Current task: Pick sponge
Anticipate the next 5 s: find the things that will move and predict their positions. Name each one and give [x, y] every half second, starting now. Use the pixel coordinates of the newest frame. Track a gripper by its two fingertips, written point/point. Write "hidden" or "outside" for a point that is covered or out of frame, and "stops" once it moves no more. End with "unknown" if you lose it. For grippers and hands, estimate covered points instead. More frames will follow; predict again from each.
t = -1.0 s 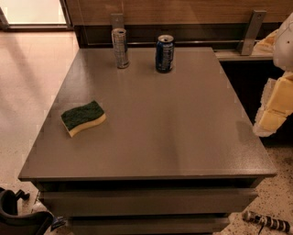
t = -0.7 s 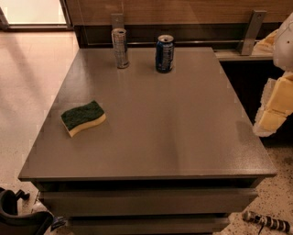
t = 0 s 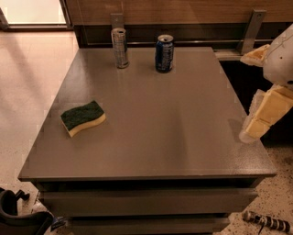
robot gripper: [245, 139]/[241, 59] [207, 135]/[207, 63] [173, 127]/[175, 59] [159, 123]/[165, 57] [143, 125]/[152, 63] [126, 129]/[137, 73] [109, 134]/[122, 83] [96, 132]/[112, 82] [85, 133]/[103, 83] [81, 136]/[101, 88] [77, 133]/[93, 96]

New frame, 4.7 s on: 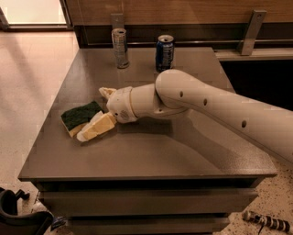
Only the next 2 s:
green and yellow sponge: [83, 118] [80, 119] [78, 119] [76, 120] [74, 120]
robot gripper: [80, 138]/[100, 90] [76, 131]/[90, 99] [74, 129]/[85, 102] [72, 129]/[82, 102] [71, 129]/[80, 103]

